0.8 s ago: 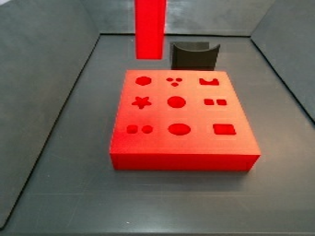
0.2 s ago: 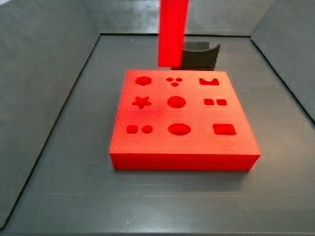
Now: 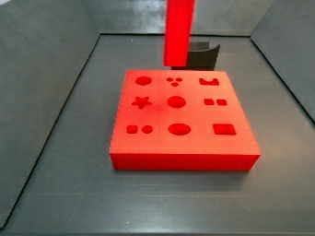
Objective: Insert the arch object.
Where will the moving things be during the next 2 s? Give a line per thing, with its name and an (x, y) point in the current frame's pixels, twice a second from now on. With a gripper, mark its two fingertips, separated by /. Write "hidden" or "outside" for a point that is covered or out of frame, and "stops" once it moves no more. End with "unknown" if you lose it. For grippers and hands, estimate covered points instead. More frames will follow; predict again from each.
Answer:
red arch peg: (179, 23) (194, 30) (208, 36) (218, 47) (217, 62)
gripper: outside outside (220, 15)/(198, 15) (232, 26)/(212, 26) (230, 41)/(211, 41)

